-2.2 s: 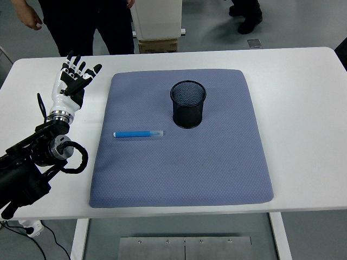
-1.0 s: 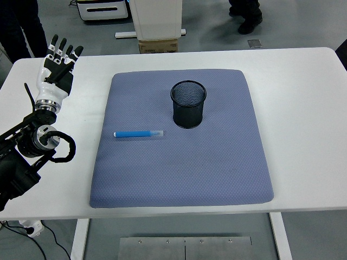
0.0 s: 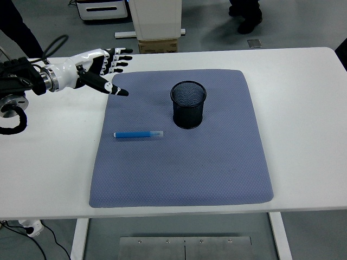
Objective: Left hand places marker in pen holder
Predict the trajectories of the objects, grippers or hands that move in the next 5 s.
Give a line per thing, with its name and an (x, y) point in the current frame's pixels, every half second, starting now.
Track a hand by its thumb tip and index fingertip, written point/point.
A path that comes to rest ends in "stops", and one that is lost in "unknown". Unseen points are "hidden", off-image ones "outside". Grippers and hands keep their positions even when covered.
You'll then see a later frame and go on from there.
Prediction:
black and white robot hand: (128, 94)/(132, 51) (126, 132)/(144, 93) (130, 148)/(153, 110) (137, 149)/(160, 115) (141, 145)/(161, 123) (142, 143)/(159, 130) (143, 143)/(157, 134) (144, 142)/(156, 134) (144, 141)/(156, 135) (145, 141)/(156, 137) (146, 141)/(155, 138)
human hand on the right: outside outside outside outside outside outside outside (207, 4)/(202, 4) (214, 5)/(212, 7) (214, 7)/(211, 8) outside

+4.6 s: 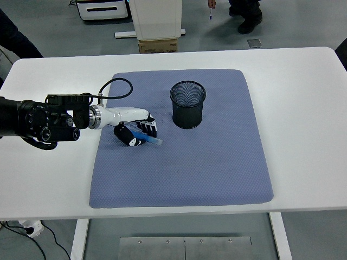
blue marker with clear cap: (139, 135) (141, 134) (142, 129) (144, 122) (146, 107) (149, 94) (155, 82) (171, 75) (185, 68) (192, 64) (192, 64)
black and white robot hand: (145, 141)/(156, 137) (146, 140)/(155, 138) (146, 135)/(155, 133) (149, 128)/(157, 126) (152, 114)/(160, 111) (155, 101)/(163, 98) (162, 89)/(171, 86) (179, 81)/(187, 76) (193, 73)/(201, 66) (200, 67)/(206, 58) (200, 66)/(206, 56)

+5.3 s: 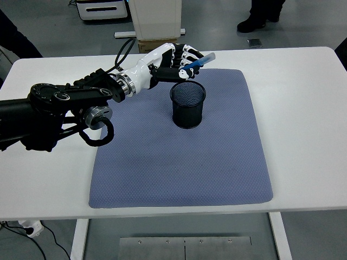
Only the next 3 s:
blue marker with clear cap: (191, 66) (194, 64) (195, 76) (187, 102) (186, 105) stops
black and white robot hand: (200, 68)/(204, 57) (202, 65)/(206, 55) (206, 70)/(207, 53) (208, 81)/(203, 48) (209, 60)/(201, 21) (165, 40)/(146, 5) (120, 58)/(94, 37)

